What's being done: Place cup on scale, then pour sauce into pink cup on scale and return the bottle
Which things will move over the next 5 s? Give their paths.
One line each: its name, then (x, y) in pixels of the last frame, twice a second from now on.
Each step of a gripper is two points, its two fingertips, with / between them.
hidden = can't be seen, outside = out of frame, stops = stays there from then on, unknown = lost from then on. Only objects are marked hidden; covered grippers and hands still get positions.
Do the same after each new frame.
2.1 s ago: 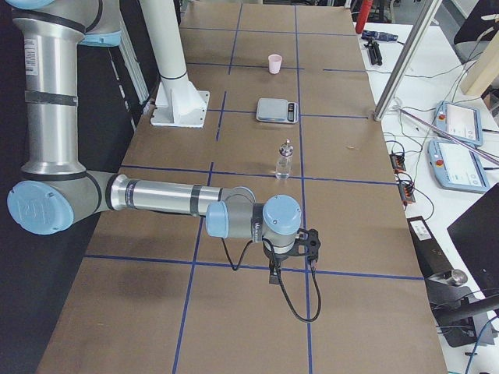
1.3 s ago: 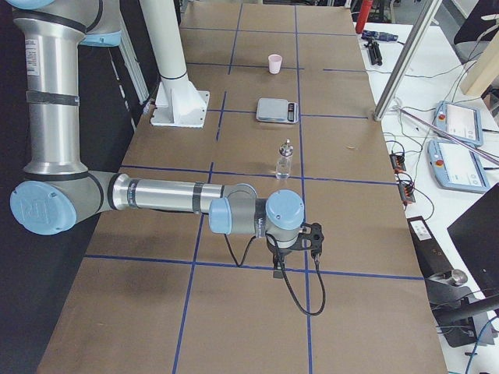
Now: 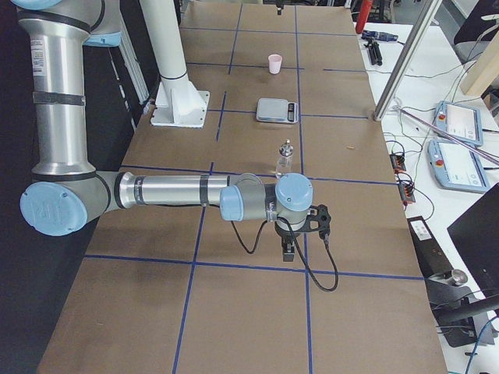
robot's left gripper: (280, 15)/(279, 20) (276, 32)/(277, 38) (276, 46)/(279, 52) (275, 49)/(278, 56) (274, 52)/(276, 59) (273, 53)/(275, 60) (274, 57)/(274, 60) (274, 58)/(274, 59) (272, 54)/(272, 54) (270, 48)/(270, 48) (273, 56)/(273, 56)
robot's right gripper: (286, 227)/(287, 254) (287, 225)/(289, 252) (288, 224)/(290, 251) (288, 224)/(290, 251) (289, 224)/(291, 251) (290, 223)/(292, 250) (291, 222)/(293, 249) (291, 222)/(293, 249) (292, 221)/(294, 248) stops

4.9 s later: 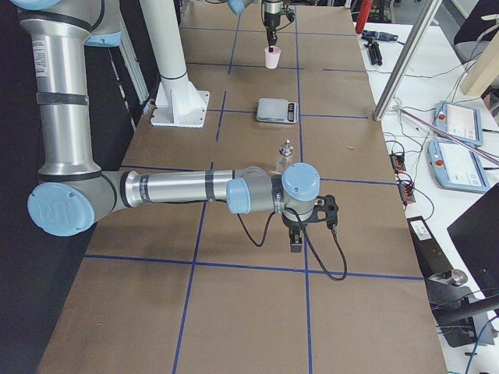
pink cup: (272, 58) (276, 74) (278, 87) (276, 92) (275, 97) stops
robot's left gripper: (272, 52)/(272, 52) (276, 72)/(276, 72) (274, 85)/(275, 85) (273, 90)/(273, 90) (274, 91)/(274, 92) (273, 90)/(275, 93) (274, 75)/(279, 83) (280, 62)/(283, 70) (282, 46)/(285, 54) (285, 32)/(287, 40) (288, 25)/(288, 33)
robot's right gripper: (293, 219)/(294, 246) (293, 219)/(294, 246) (293, 219)/(294, 246) (293, 219)/(294, 246) (293, 219)/(294, 246) (293, 219)/(294, 246) (298, 211)/(299, 238) (295, 169)/(296, 193) (269, 125)/(267, 145) (256, 117)/(253, 134) (251, 124)/(249, 142)

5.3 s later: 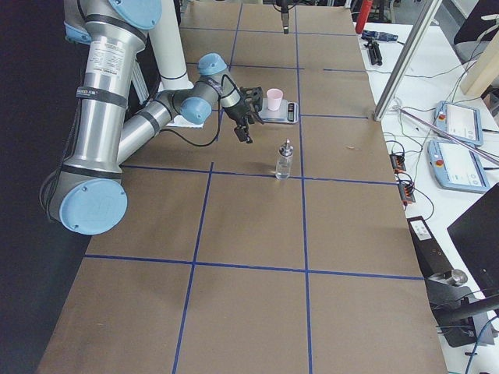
robot's right gripper: (253, 125)/(252, 143) (259, 123)/(258, 141) (264, 127)/(265, 142) (265, 137)/(268, 153) (269, 142)/(272, 157) (269, 146)/(271, 161) (267, 150)/(269, 165) (267, 156)/(269, 171) stops

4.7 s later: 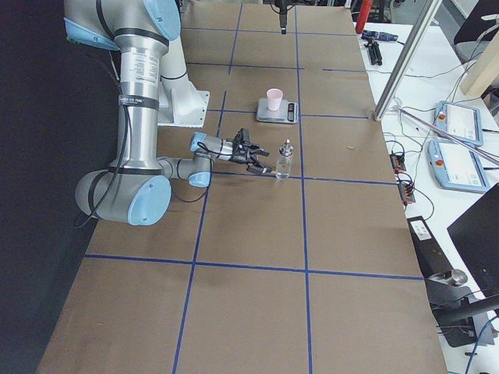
robot's right gripper: (269, 156)/(272, 170) (272, 157)/(274, 171) (275, 153)/(278, 168) (278, 156)/(280, 170) (280, 156)/(282, 171) (283, 157)/(285, 171) (286, 153)/(288, 167) (287, 155)/(289, 168) (287, 156)/(290, 170) (288, 157)/(290, 168) (291, 155)/(294, 166)

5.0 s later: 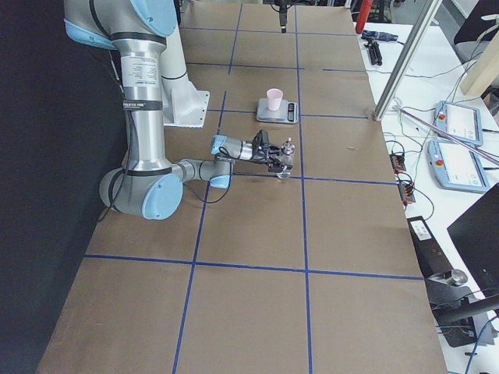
clear glass sauce bottle: (286, 160) (300, 155) (310, 148) (311, 134) (312, 121) (304, 108) (294, 101) (291, 104) (288, 107) stops
robot's left gripper: (287, 24)/(286, 32) (286, 23)/(285, 32) (286, 22)/(285, 31) (291, 10)/(287, 19) outside outside outside outside stops
robot's right gripper: (292, 155)/(294, 166) (307, 151)/(310, 161) (316, 146)/(320, 155) (316, 132)/(322, 138) (317, 120)/(322, 123) (307, 109)/(312, 109) (295, 104)/(300, 102) (290, 107)/(293, 103) (290, 110)/(292, 105) (291, 110)/(292, 103) (290, 110)/(290, 100)

